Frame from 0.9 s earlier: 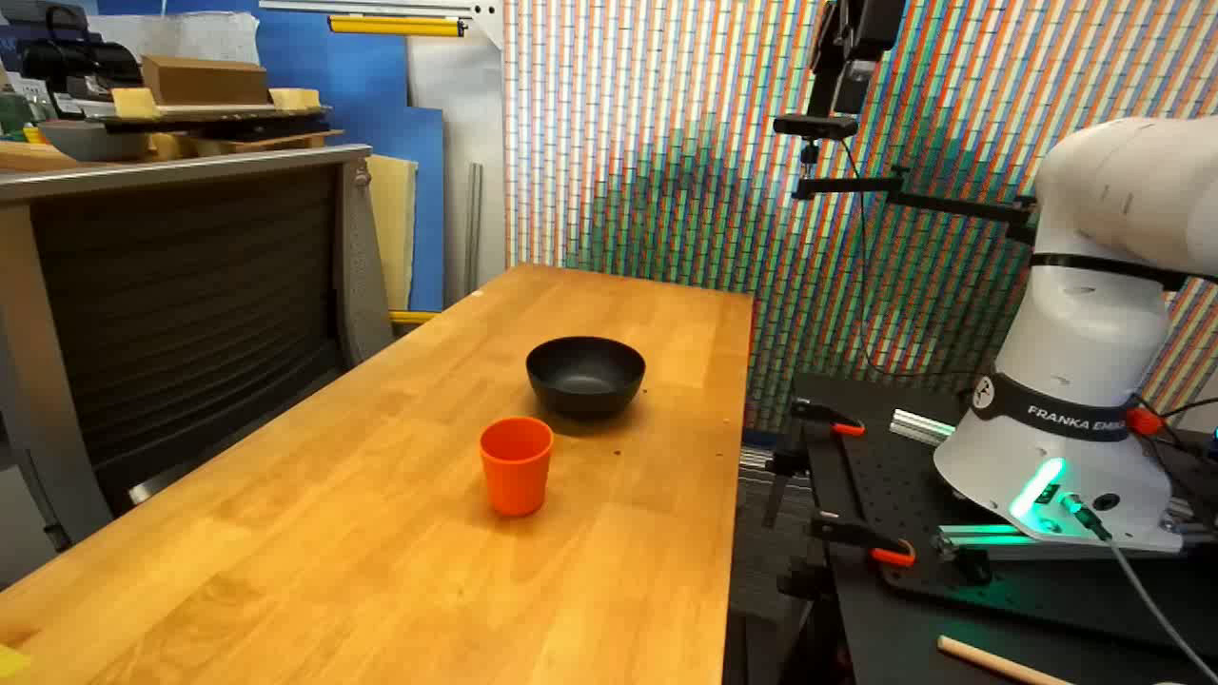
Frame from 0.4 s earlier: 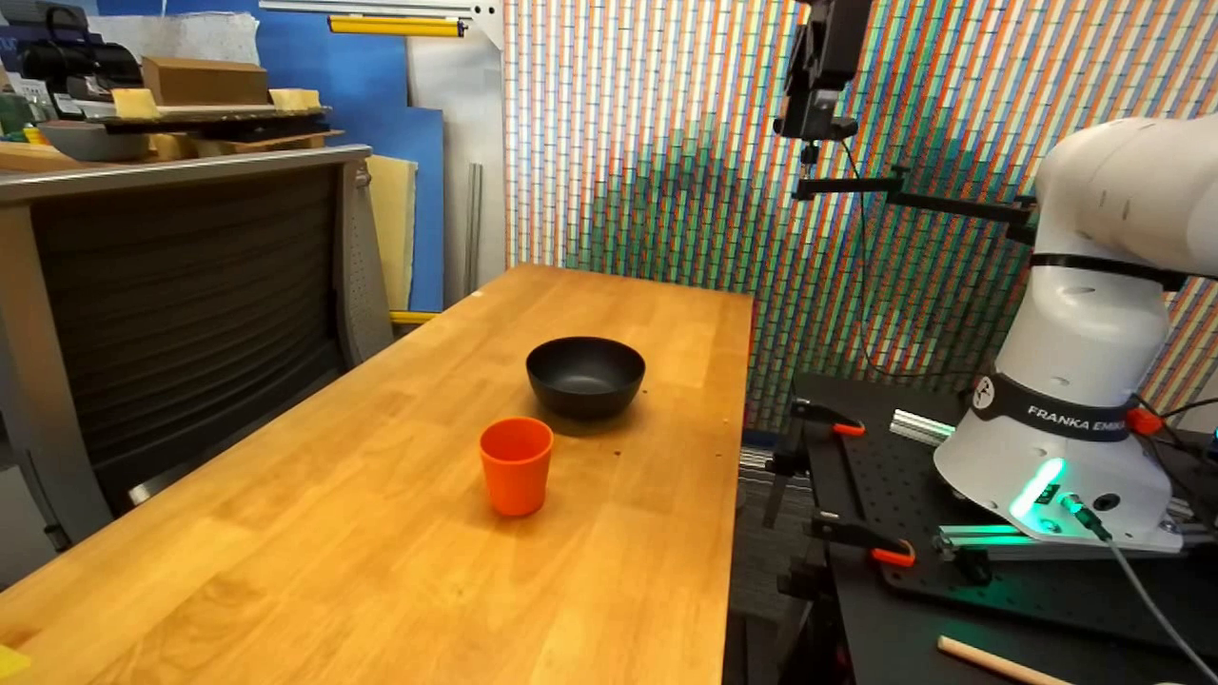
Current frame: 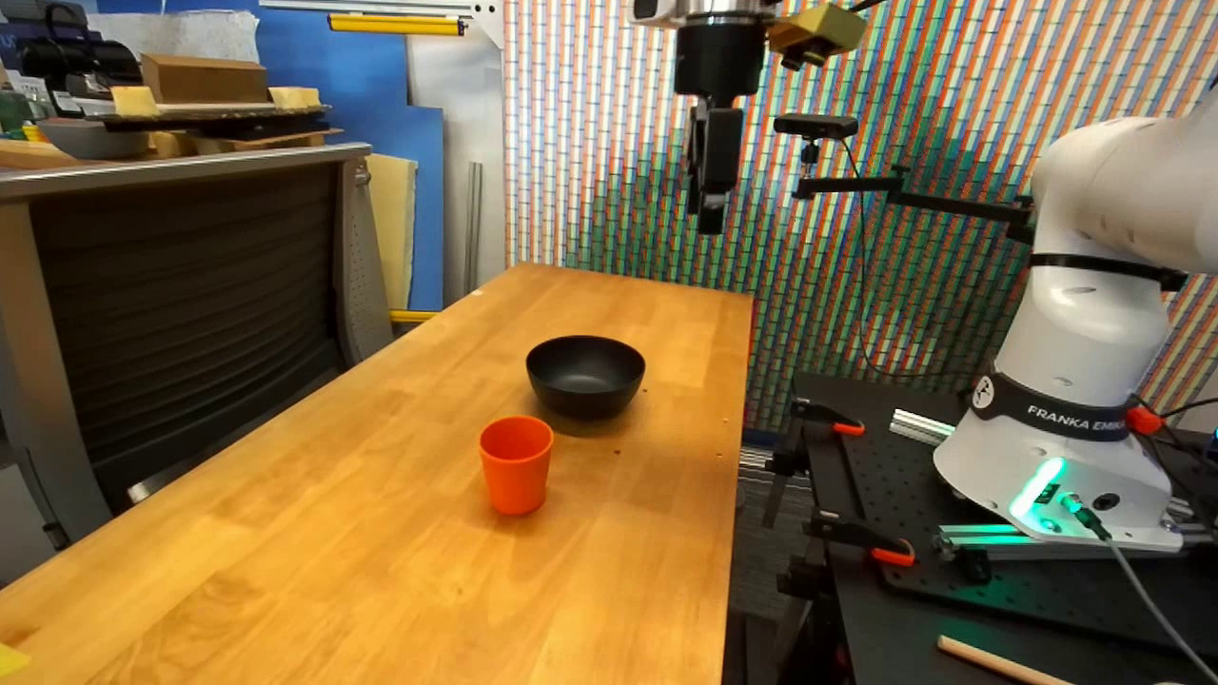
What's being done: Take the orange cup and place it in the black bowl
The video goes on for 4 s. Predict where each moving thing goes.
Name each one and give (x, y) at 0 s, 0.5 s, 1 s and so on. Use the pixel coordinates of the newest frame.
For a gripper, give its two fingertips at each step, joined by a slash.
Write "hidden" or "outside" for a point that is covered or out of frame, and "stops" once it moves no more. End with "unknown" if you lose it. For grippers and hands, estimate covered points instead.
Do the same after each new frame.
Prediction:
orange cup: (516, 464) (516, 464) (516, 464) (516, 464) (516, 464) (516, 451) (552, 320) (612, 307) (609, 338)
gripper: (698, 212)/(710, 232) (596, 304)/(604, 338) (526, 362)/(526, 405) (521, 392)/(519, 434) (531, 426)/(529, 447) (528, 431)/(527, 434) (565, 306)/(563, 308) (631, 289)/(630, 290) (627, 324)/(625, 326)

